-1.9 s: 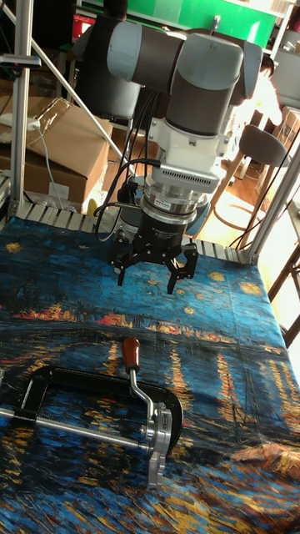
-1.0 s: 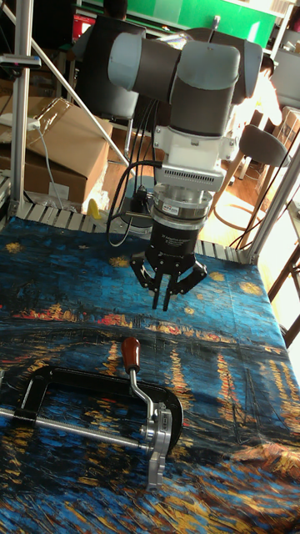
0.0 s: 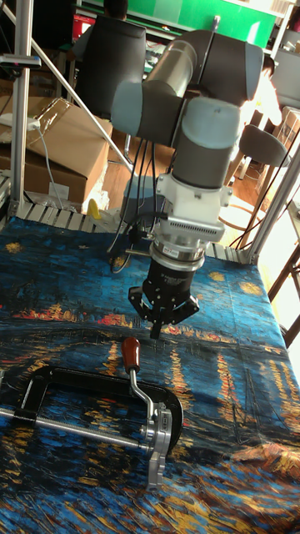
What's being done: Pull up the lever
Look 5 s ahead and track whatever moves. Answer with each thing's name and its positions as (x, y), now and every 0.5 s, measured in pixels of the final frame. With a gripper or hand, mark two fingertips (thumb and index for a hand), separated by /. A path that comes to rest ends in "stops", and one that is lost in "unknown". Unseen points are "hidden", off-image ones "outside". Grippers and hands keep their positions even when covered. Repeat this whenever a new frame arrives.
black two-finger gripper: (152, 338)/(157, 339) (146, 341)/(150, 342) (149, 344)/(153, 345) (150, 348)/(154, 349) (143, 356)/(147, 356) (143, 366)/(147, 367) (142, 377)/(146, 378) (143, 383)/(147, 384) (144, 385)/(148, 386) (144, 386)/(148, 387) (140, 386)/(145, 387)
human hand with wristwatch: outside outside outside outside outside outside outside outside outside (105, 463)/(95, 403) (103, 442)/(93, 394)

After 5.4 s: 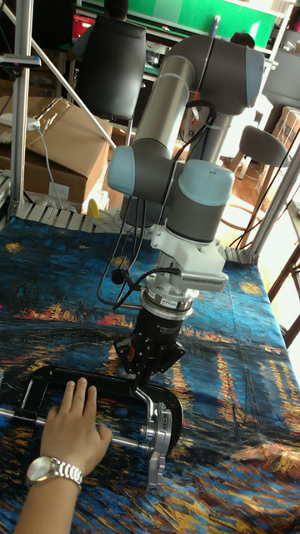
metal lever with red-brown handle: (135, 377) (135, 377) (135, 377) (135, 377) (135, 377) (136, 376) (136, 375) (136, 374) (136, 375) (135, 376) (137, 369)
black two-finger gripper: (137, 387)/(142, 388) (132, 380)/(141, 381) (129, 377)/(140, 379) (128, 379)/(140, 381) (128, 381)/(139, 383) (128, 376)/(138, 379) (128, 376)/(140, 378) (129, 380)/(143, 381) (128, 382)/(140, 383) (128, 384)/(137, 385) (130, 381)/(139, 382)

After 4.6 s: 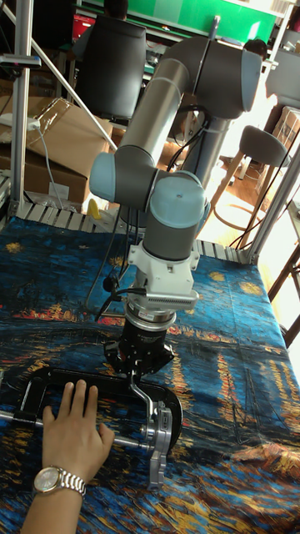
metal lever with red-brown handle: (135, 376) (137, 369) stops
black two-finger gripper: (128, 384)/(137, 385) (130, 380)/(139, 382) (130, 378)/(141, 379) (129, 375)/(142, 377) (128, 372)/(144, 373) (127, 369)/(144, 369) (126, 365)/(145, 366) (126, 356)/(144, 357) (126, 339)/(142, 340) (126, 322)/(140, 323) (124, 315)/(136, 317)

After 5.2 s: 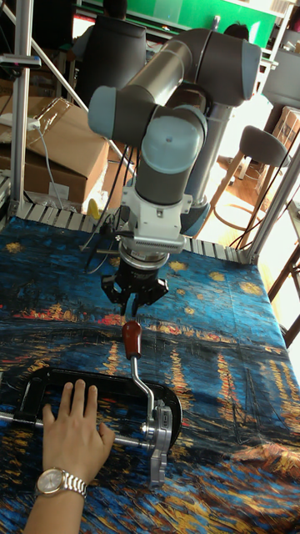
metal lever with red-brown handle: (137, 366) (137, 366) (137, 366) (137, 366) (138, 366) (139, 365) (141, 364) stops
black two-finger gripper: (122, 315)/(134, 317) (124, 321)/(135, 322) (125, 328)/(137, 330) (127, 335)/(138, 337) (129, 331)/(140, 333) (131, 327)/(142, 329) (133, 323)/(144, 325) (133, 323)/(144, 325) (134, 320)/(146, 322) (141, 309)/(152, 311) (138, 313)/(145, 314)

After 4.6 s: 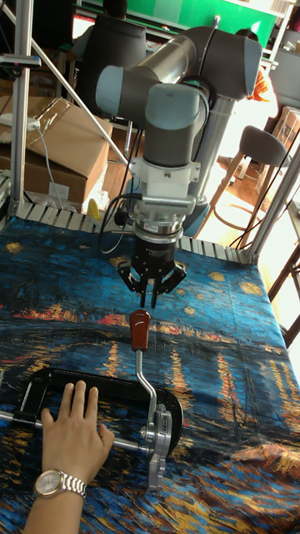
metal lever with red-brown handle: (142, 362) (142, 362) (142, 362) (142, 362) (142, 362) (144, 363) (146, 366) (149, 368) (148, 368) stops
black two-finger gripper: (142, 307)/(153, 308) (137, 315)/(143, 316) (132, 323)/(137, 324) (128, 331)/(133, 332) (128, 333)/(133, 334) (133, 330)/(138, 330) (139, 331)/(143, 331) (144, 332)/(149, 332) (146, 332)/(151, 332) stops
human hand with wristwatch: (102, 425)/(94, 388) (102, 425)/(94, 388) (102, 425)/(94, 388) (102, 425)/(94, 388) (102, 425)/(94, 388) (102, 425)/(95, 389) (103, 424)/(95, 389) (104, 423)/(96, 389) (112, 433)/(98, 391) (122, 446)/(101, 393) (130, 456)/(103, 394)

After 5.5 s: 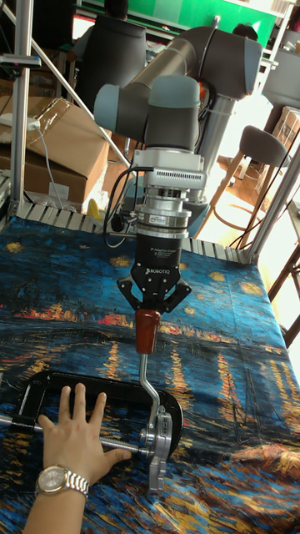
metal lever with red-brown handle: (147, 366) (147, 368) (147, 370) (147, 372) (147, 374) stops
black two-finger gripper: (149, 332)/(154, 332) (148, 334)/(153, 334) (147, 341)/(152, 342) (146, 350)/(151, 351) (145, 359)/(150, 360) (147, 351)/(152, 352) (149, 341)/(154, 341) (147, 335)/(152, 336) (145, 330)/(149, 331) (142, 325)/(147, 326) (140, 323)/(145, 324)

